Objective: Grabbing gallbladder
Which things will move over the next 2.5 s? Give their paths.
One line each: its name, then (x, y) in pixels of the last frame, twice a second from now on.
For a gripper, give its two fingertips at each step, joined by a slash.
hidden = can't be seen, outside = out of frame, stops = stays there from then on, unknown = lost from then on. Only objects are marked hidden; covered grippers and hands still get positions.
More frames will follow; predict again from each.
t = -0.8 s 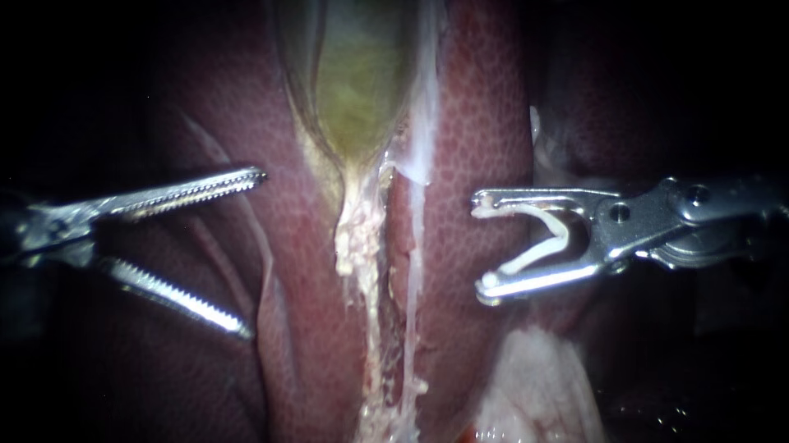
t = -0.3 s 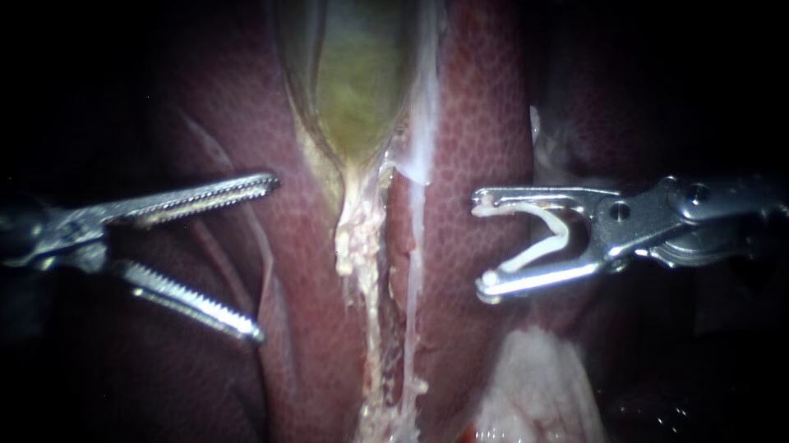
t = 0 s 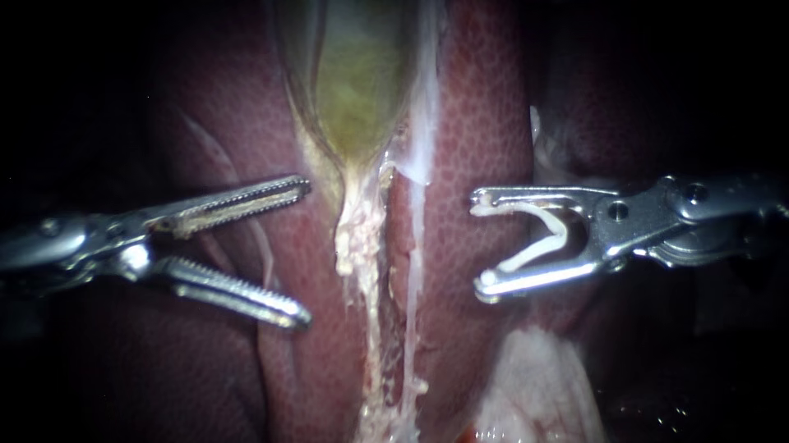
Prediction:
left gripper: (308, 186)/(308, 321) (350, 210)/(355, 308) (357, 202)/(375, 263) (361, 219)/(362, 229) (345, 236)/(348, 245) (280, 217)/(281, 226)

